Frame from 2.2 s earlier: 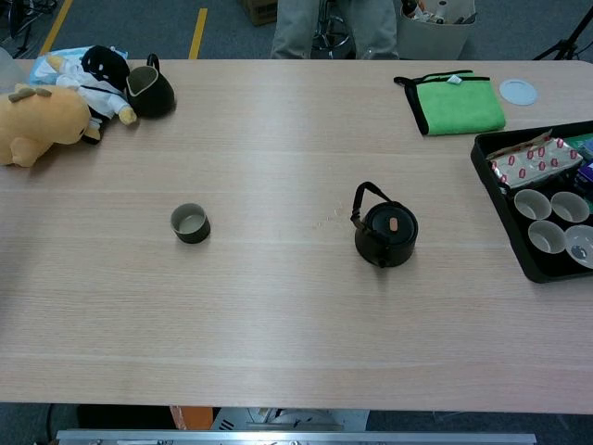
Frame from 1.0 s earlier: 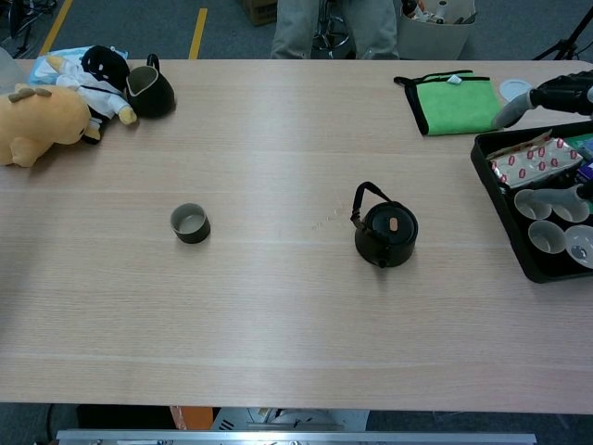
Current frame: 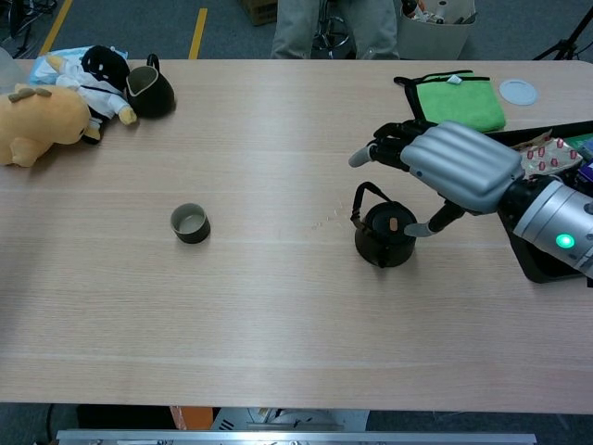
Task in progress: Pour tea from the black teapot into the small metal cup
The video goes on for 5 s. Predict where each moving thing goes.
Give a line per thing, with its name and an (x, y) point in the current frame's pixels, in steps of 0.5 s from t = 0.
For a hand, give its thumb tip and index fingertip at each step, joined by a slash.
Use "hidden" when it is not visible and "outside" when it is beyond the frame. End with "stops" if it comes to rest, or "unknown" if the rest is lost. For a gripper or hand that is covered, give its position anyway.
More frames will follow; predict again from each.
black teapot: (385, 230) (385, 230) (385, 226) (391, 218) (403, 210) (403, 210) (404, 210) (405, 212) stops
right robot hand: (407, 230)/(351, 164) (374, 236)/(322, 174) (361, 228)/(315, 166) (364, 211)/(326, 149) (379, 198)/(347, 137) (391, 214)/(362, 166) (395, 210)/(370, 167) (406, 215)/(383, 176) (427, 232)/(395, 188) (442, 237)/(396, 171) (434, 239)/(382, 156)

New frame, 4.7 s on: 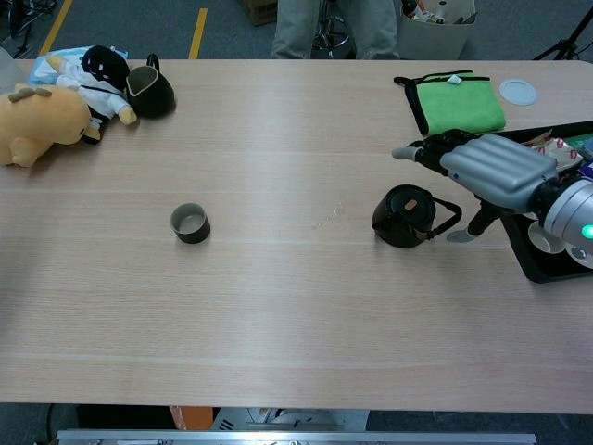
black teapot: (410, 217) (406, 215) (399, 205) (396, 199) (396, 199) (396, 199) (396, 199) (396, 200) (395, 205) (393, 211) (395, 211)
right robot hand: (448, 237)/(394, 154) (424, 240)/(374, 158) (410, 229)/(364, 147) (410, 229)/(370, 161) (427, 246)/(395, 199) (428, 249)/(397, 204) (425, 259)/(396, 217) (424, 267)/(395, 226) (424, 269)/(404, 235) (415, 258)/(423, 235) (409, 241)/(430, 212)

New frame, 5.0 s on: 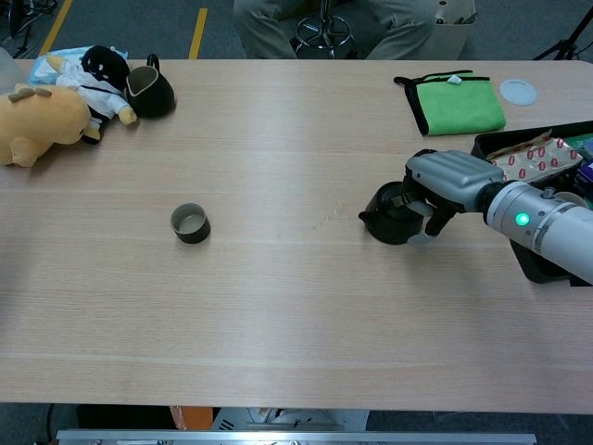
black teapot: (395, 211) (410, 214) (420, 208) (427, 197) (431, 195) (434, 187) (452, 170) (454, 161) (455, 159) (458, 159) (461, 159)
left robot hand: outside outside outside outside outside outside outside (22, 225)/(46, 155) (109, 235)/(139, 175) (156, 235)/(183, 188) (178, 239)/(203, 198)
right robot hand: (409, 241)/(430, 212) (424, 222)/(449, 192) (430, 214)/(461, 181) (412, 195)/(465, 168) (413, 185)/(469, 164) (421, 163)/(473, 156) (430, 153)/(482, 144) (433, 139)/(488, 132) (435, 134)/(492, 128) (437, 133)/(496, 127) (443, 135)/(500, 128)

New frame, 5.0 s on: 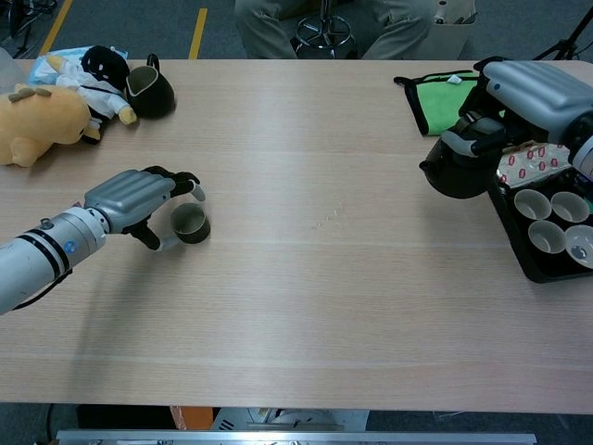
black teapot: (461, 159) (464, 160) (470, 160) (470, 158) (471, 154) (473, 152) (479, 152) (476, 154) (455, 159) (418, 168) (371, 178)
small metal cup: (190, 223) (190, 223) (192, 223) (204, 217) (233, 213) (262, 217) (273, 225) stops
left robot hand: (178, 239)/(203, 198) (178, 238)/(197, 204) (183, 240)/(201, 206) (195, 234)/(214, 199) (223, 230)/(242, 195) (253, 233)/(271, 199) (266, 241)/(283, 207) (263, 242)/(291, 190) (214, 203)/(237, 153) (124, 178)/(140, 123) (67, 173)/(81, 112)
right robot hand: (443, 135)/(500, 128) (444, 138)/(501, 131) (449, 139)/(506, 132) (449, 137)/(507, 130) (448, 133)/(507, 126) (451, 131)/(510, 123) (456, 132)/(515, 124) (453, 133)/(512, 126) (430, 139)/(488, 131) (391, 150)/(445, 142) (338, 163)/(386, 154)

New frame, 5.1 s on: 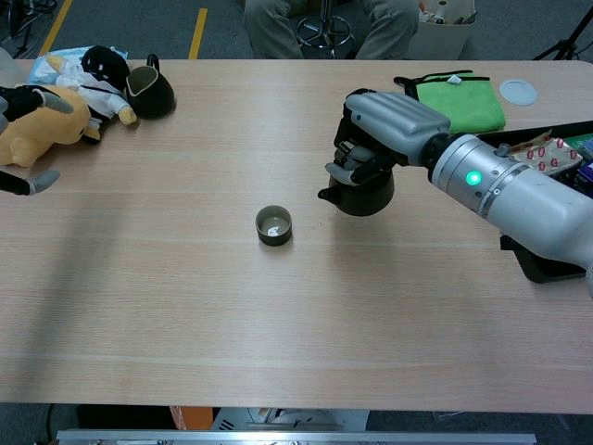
black teapot: (361, 180) (330, 179) (314, 179) (309, 176) (311, 172) (310, 174) (314, 183) (338, 170) (363, 166) (367, 173) (368, 182)
left robot hand: (57, 173)/(71, 110) (48, 178)/(61, 113) (50, 176)/(62, 111) (52, 175)/(64, 109) (56, 178)/(69, 112) (59, 179)/(73, 114) (62, 181)/(76, 115) (69, 182)/(83, 117) (68, 185)/(83, 119) (73, 189)/(92, 124) (77, 191)/(98, 126)
right robot hand: (327, 166)/(373, 157) (292, 171)/(329, 160) (274, 179)/(303, 166) (269, 180)/(296, 166) (271, 177)/(296, 163) (271, 178)/(296, 164) (274, 180)/(306, 169) (303, 157)/(340, 149) (331, 152)/(368, 146) (340, 157)/(377, 153) (344, 163)/(381, 161)

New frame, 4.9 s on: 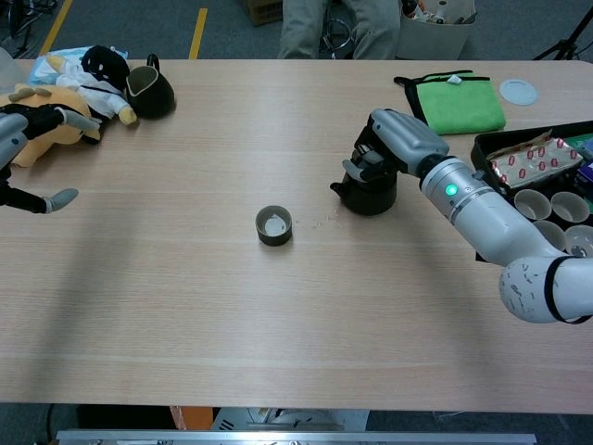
black teapot: (368, 181) (367, 186) (367, 186) (367, 189) (365, 190) (359, 189) stops
left robot hand: (77, 191)/(98, 126) (78, 193)/(98, 127) (80, 193)/(98, 128) (82, 195)/(100, 131) (87, 195)/(105, 132) (90, 196)/(108, 133) (90, 197)/(108, 133) (90, 192)/(108, 129) (76, 178)/(92, 113) (35, 163)/(43, 92) (3, 155)/(5, 81)
right robot hand: (344, 162)/(381, 160) (345, 167)/(383, 165) (347, 169)/(385, 167) (347, 175)/(381, 171) (345, 190)/(361, 174) (349, 196)/(348, 169) (354, 195)/(344, 158) (372, 177)/(359, 133) (442, 144)/(431, 93) outside outside

